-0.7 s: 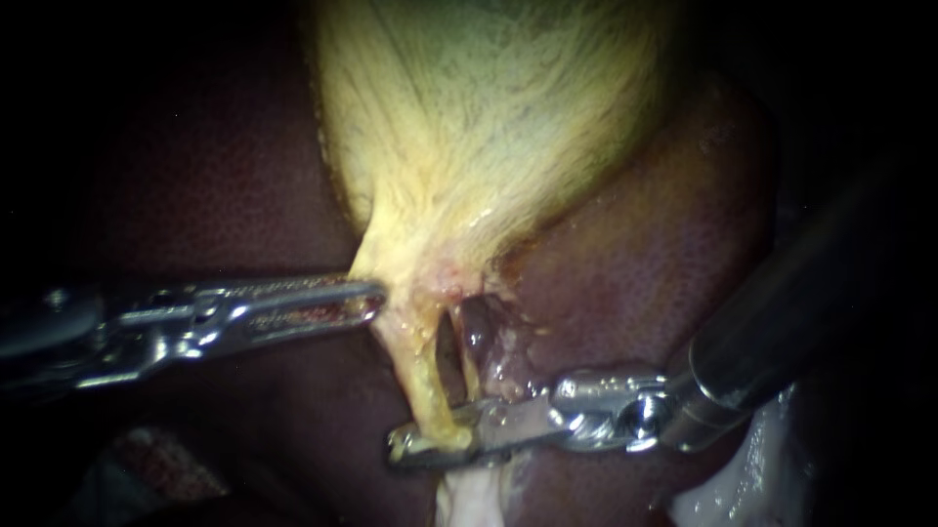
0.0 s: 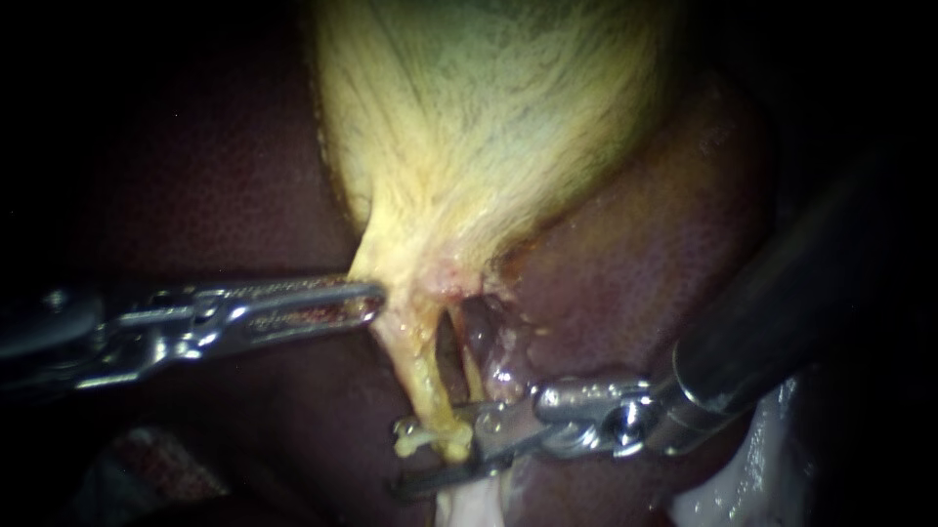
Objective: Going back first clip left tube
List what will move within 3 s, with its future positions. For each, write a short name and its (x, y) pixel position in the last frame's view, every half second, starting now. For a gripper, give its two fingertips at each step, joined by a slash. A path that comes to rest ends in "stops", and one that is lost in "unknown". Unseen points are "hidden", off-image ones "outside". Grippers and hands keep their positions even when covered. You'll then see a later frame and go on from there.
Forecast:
pale plastic surgical clip: (434, 441) (431, 404) (437, 416) (434, 416) (436, 412) (443, 410) (446, 414)
yellowish cystic duct tube: (425, 379) (422, 370) (424, 372) (422, 372) (425, 369) (440, 367) (457, 370)
left gripper: (385, 293)/(380, 309) (385, 296)/(380, 312) (384, 296)/(378, 312) (377, 296)/(371, 312) (381, 291)/(375, 307) (403, 285)/(397, 302) (443, 291)/(435, 307)
right gripper: (396, 426)/(391, 490) (397, 382)/(391, 463) (397, 370)/(397, 458) (475, 347)/(478, 438) (549, 296)/(551, 392) (559, 303)/(564, 401) (569, 305)/(575, 403)

